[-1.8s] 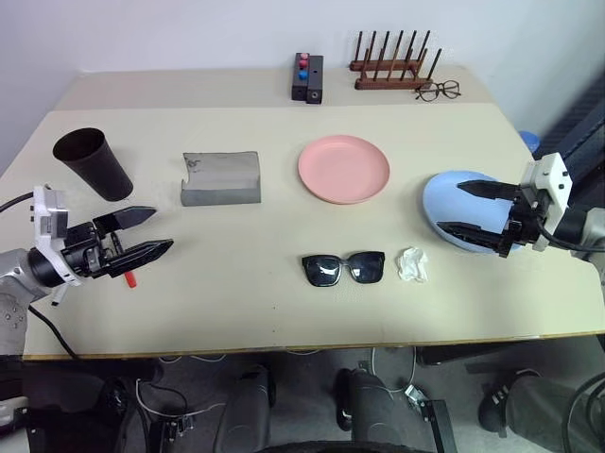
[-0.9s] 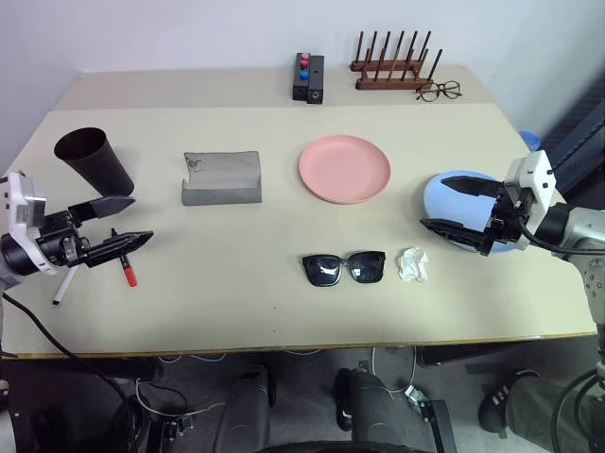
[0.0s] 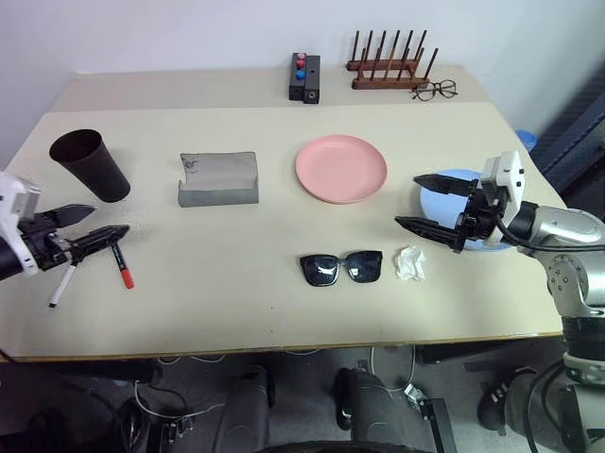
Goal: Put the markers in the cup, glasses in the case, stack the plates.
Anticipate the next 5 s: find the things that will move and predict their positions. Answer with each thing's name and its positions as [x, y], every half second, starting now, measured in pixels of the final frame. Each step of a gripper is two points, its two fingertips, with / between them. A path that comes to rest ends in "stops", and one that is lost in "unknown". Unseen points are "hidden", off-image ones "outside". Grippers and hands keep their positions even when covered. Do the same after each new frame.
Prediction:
white marker with black cap: [69, 276] [69, 276] [69, 276] [69, 276] [69, 276] [69, 276] [69, 276] [71, 277] [73, 279] [70, 196] [1, 97]
left gripper: [96, 208]/[130, 227] [42, 248]/[88, 253] [62, 256]/[104, 264] [64, 258]/[105, 268] [65, 263]/[105, 273] [65, 266]/[105, 277] [65, 262]/[103, 276] [70, 263]/[95, 273] [79, 266]/[84, 270] [71, 188]/[78, 190] outside
right gripper: [413, 178]/[394, 218] [399, 177]/[384, 217] [387, 177]/[379, 228] [384, 180]/[378, 235] [382, 179]/[377, 236] [380, 176]/[376, 233] [382, 176]/[376, 231] [383, 175]/[376, 230] [384, 175]/[376, 229] [384, 167]/[374, 222] [385, 163]/[374, 217]

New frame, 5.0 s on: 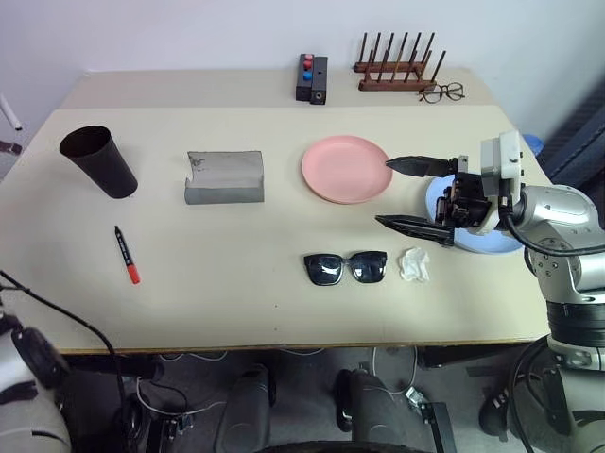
white marker with black cap: [1, 97] [40, 93] [36, 92] [45, 107] [59, 122] [80, 141] [102, 159] [106, 163] stops
left gripper: outside [32, 83]/[38, 83] [29, 82]/[35, 81] [38, 98]/[44, 97] [45, 113]/[55, 113] [48, 132]/[71, 137] [51, 152]/[86, 160] [67, 190]/[104, 195] [72, 205]/[112, 209] [81, 217]/[123, 220] [104, 225]/[125, 226]
right gripper: [385, 163]/[374, 217] [389, 166]/[377, 219] [397, 169]/[384, 222] [402, 169]/[389, 221] [404, 167]/[390, 220] [404, 166]/[389, 218] [403, 165]/[389, 216] [394, 163]/[381, 214] [390, 163]/[378, 213] stops

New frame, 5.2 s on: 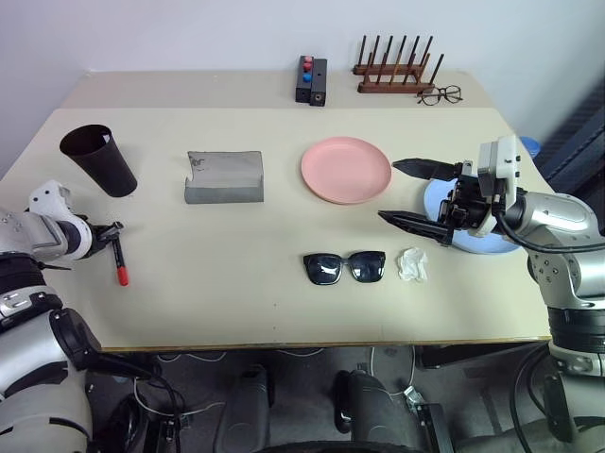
black marker with red cap: [119, 255] [144, 248] [112, 126] [49, 62] [50, 90] [43, 93] [46, 103] [66, 101] [102, 155] [112, 278] [99, 277]
left gripper: [112, 229]/[119, 231] [146, 219]/[152, 221] [102, 88]/[112, 90] [32, 22]/[42, 23] [33, 54]/[41, 55] [25, 59]/[32, 59] [29, 68]/[37, 69] [49, 66]/[58, 68] [96, 120]/[105, 123] [118, 244]/[126, 247] [108, 246]/[114, 248]
right gripper: [391, 163]/[377, 212] [397, 159]/[381, 206] [394, 149]/[376, 196] [398, 149]/[379, 195] [403, 147]/[383, 194] [406, 151]/[386, 198] [409, 153]/[389, 200] [412, 151]/[391, 198] [402, 147]/[384, 195] [376, 163]/[364, 215] [372, 167]/[365, 221]

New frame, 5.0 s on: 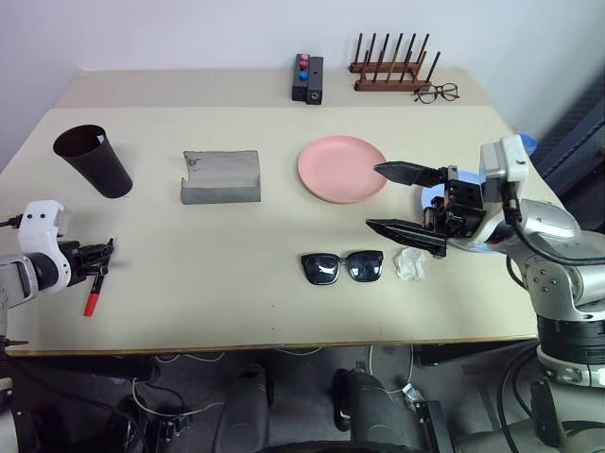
black marker with red cap: [99, 277] [100, 277] [100, 277] [100, 277] [100, 277] [111, 275] [109, 193] [85, 142] [49, 109] [35, 100] hidden
left gripper: [108, 246]/[114, 248] [92, 243]/[137, 246] [78, 218]/[121, 230] [92, 216]/[131, 234] [106, 222]/[141, 243] [119, 243]/[125, 247] [111, 161]/[117, 165] [77, 112]/[85, 114] [31, 80]/[39, 81] [14, 78]/[38, 78] [32, 79]/[84, 80]
right gripper: [372, 167]/[365, 221] [368, 171]/[360, 225] [367, 173]/[359, 225] [368, 174]/[358, 225] [371, 175]/[359, 225] [372, 172]/[359, 222] [372, 164]/[358, 214] [373, 160]/[359, 210] [375, 159]/[361, 209] stops

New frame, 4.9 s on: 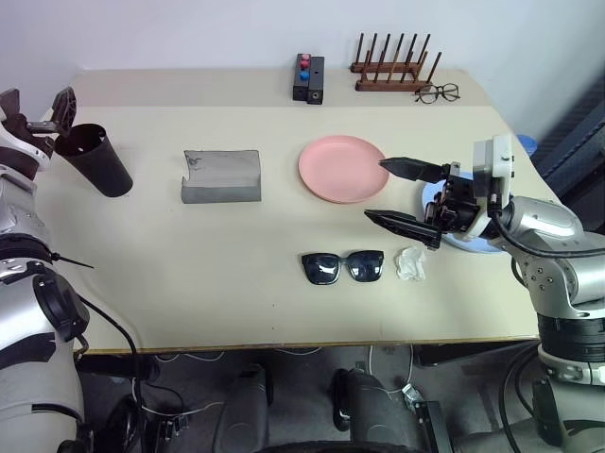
gray glasses case: [221, 179] [221, 179] [220, 180] [215, 183] [210, 186] [203, 195] [207, 257] [214, 280] [219, 273] stops
left gripper: [16, 89]/[71, 87] [109, 71]/[149, 86] [232, 165]/[250, 185] [228, 178]/[241, 192] [225, 192]/[231, 199] [213, 207]/[219, 213] [208, 274]/[213, 279] [212, 307]/[216, 314] [225, 285]/[216, 325] [275, 224]/[269, 261] [330, 228]/[324, 263]
right gripper: [378, 162]/[364, 211] [382, 161]/[366, 211] [391, 162]/[374, 211] [401, 164]/[382, 212] [411, 167]/[390, 213] [415, 166]/[393, 212] [412, 165]/[391, 211] [411, 164]/[390, 211] [410, 165]/[389, 211] [423, 182]/[403, 229] [433, 189]/[410, 236]

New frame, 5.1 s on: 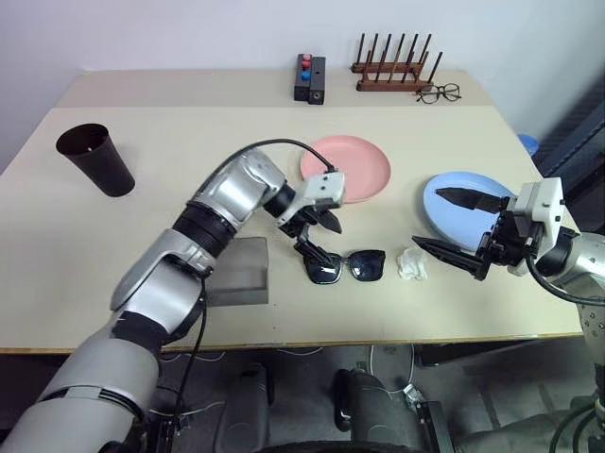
gray glasses case: [219, 273] [219, 273] [219, 273] [219, 273] [219, 273] [219, 273] [219, 273] [219, 273] [219, 273] [221, 281] [224, 284]
black sunglasses: [343, 268] [343, 268] [350, 261] [311, 211] [219, 186] [198, 265] [219, 274] [220, 276] [221, 279] [221, 284] [224, 285]
left gripper: [341, 232]/[335, 266] [354, 250]/[349, 271] [355, 252]/[353, 262] [315, 204]/[315, 211] [221, 174]/[224, 182] [201, 260]/[204, 266] [223, 268]/[225, 275] [225, 272]/[227, 279] [227, 277]/[229, 283] [228, 280]/[226, 291] [231, 274]/[220, 292]
right gripper: [435, 191]/[411, 237] [439, 193]/[413, 238] [440, 187]/[413, 232] [437, 181]/[411, 227] [433, 182]/[408, 227] [425, 181]/[403, 227] [430, 182]/[406, 228] [432, 183]/[407, 229] stops

